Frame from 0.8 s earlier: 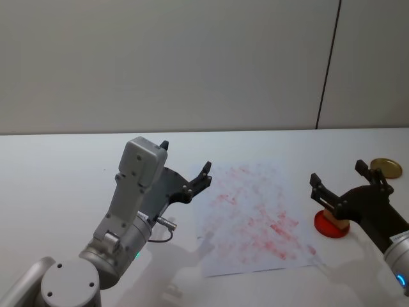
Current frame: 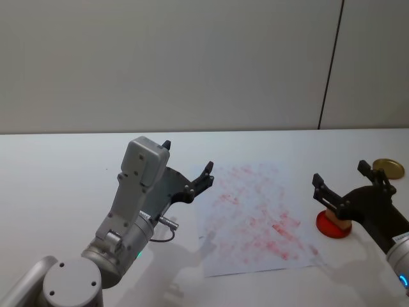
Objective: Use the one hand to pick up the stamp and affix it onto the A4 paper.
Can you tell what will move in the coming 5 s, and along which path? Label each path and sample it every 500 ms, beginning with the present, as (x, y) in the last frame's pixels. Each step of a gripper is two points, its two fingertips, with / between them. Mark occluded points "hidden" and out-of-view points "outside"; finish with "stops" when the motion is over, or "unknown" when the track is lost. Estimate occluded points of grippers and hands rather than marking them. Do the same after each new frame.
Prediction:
wooden stamp: (339, 216) (339, 216) (339, 216) (339, 216) (339, 216) (336, 213) (331, 209) (319, 205) (297, 214) (286, 230) (284, 241)
right gripper: (316, 176)/(362, 162) (325, 186)/(368, 173) (332, 196)/(372, 183) (329, 210)/(366, 194) (326, 220)/(355, 204) (326, 219)/(347, 206) (326, 213)/(341, 204) (316, 209)/(328, 202) (295, 219)/(306, 210) (285, 234)/(295, 226) (282, 245)/(293, 237)

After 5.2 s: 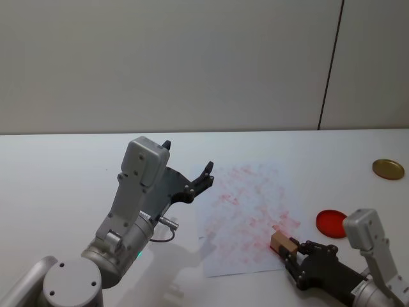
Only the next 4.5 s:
wooden stamp: (284, 245) (285, 243) (293, 227) (310, 189) (330, 186) (338, 198) (339, 208) (340, 215) stops
right gripper: (282, 249)/(293, 240) (283, 247)/(294, 238) (291, 231)/(302, 222) (309, 193)/(320, 185) (328, 189)/(340, 182) (336, 202)/(348, 194) (336, 211)/(348, 204) (334, 219)/(350, 210) (327, 215)/(356, 201) (322, 205)/(360, 189)

